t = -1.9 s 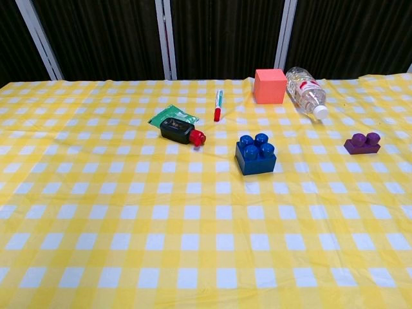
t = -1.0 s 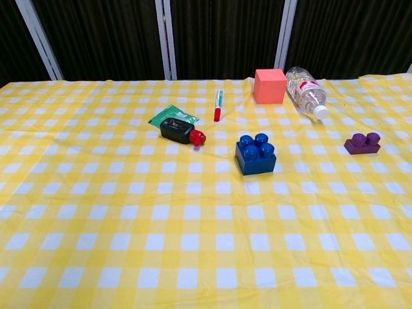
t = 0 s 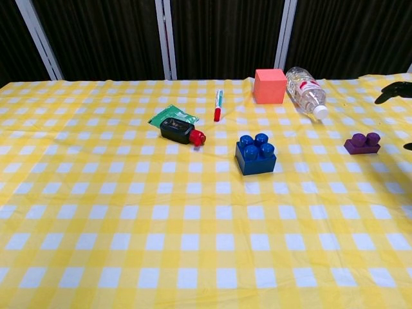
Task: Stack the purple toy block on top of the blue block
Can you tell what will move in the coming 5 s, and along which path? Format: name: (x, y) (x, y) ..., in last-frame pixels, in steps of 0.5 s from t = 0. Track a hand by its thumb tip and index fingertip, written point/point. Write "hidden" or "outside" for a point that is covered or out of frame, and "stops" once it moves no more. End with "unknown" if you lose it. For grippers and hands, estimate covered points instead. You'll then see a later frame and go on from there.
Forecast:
purple toy block: (362, 144) (362, 144) (362, 144) (362, 144) (362, 144) (363, 144) (363, 144) (365, 146) (360, 144) (347, 138) (324, 137)
five-fingered robot hand: (404, 146)/(376, 102) (379, 148)/(355, 114) (368, 146)/(348, 122) (367, 152)/(350, 131) (365, 153)/(351, 136) (364, 151)/(353, 138) (366, 149)/(357, 137) (366, 153)/(358, 140) (362, 151)/(353, 136) (349, 146)/(340, 130) (324, 146)/(315, 127)

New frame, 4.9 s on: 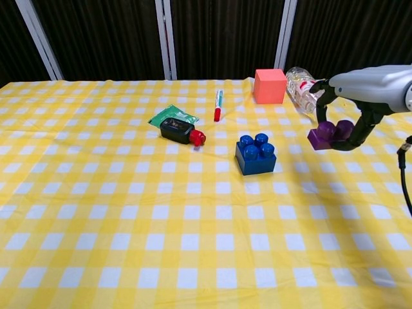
purple toy block: (332, 136) (294, 142) (265, 147) (256, 145) (258, 145) (260, 150) (261, 151) (263, 151) (263, 153) (264, 156) (267, 158)
blue toy block: (256, 155) (256, 155) (256, 155) (256, 155) (256, 156) (257, 158) (257, 158) (258, 159) (258, 160) (258, 161) (260, 163)
five-fingered robot hand: (332, 145)/(323, 126) (295, 152)/(287, 132) (268, 156)/(259, 137) (259, 154)/(251, 135) (260, 153)/(253, 135) (264, 158)/(255, 139) (264, 159)/(256, 141) (266, 161)/(258, 141) (267, 163)/(258, 143) (268, 166)/(259, 146) (271, 166)/(261, 147)

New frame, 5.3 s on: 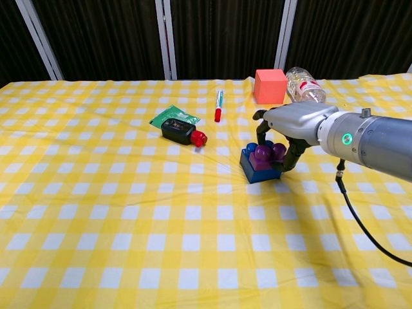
purple toy block: (268, 157) (268, 157) (268, 157) (272, 160) (272, 160) (270, 158) (272, 159) (273, 163) (273, 164) stops
blue toy block: (261, 163) (261, 164) (261, 164) (264, 167) (264, 170) (263, 170) (264, 169) (266, 171) stops
five-fingered robot hand: (272, 165)/(262, 146) (271, 165)/(261, 146) (272, 165)/(262, 145) (276, 168)/(265, 149) (275, 168)/(265, 150) (273, 166)/(263, 148) (275, 168)/(265, 149) (277, 175)/(266, 152) (282, 183)/(266, 152) (283, 181)/(268, 154) (287, 174)/(273, 149)

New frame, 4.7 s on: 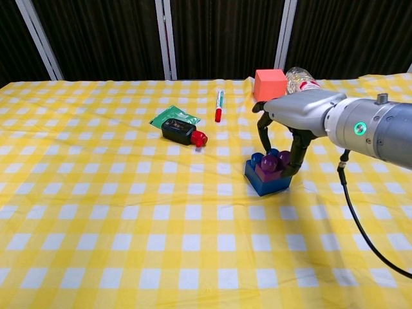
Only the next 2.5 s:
five-fingered robot hand: (281, 175)/(268, 152) (290, 173)/(277, 147) (292, 185)/(278, 157) (288, 181)/(273, 153) (329, 178)/(311, 146) outside

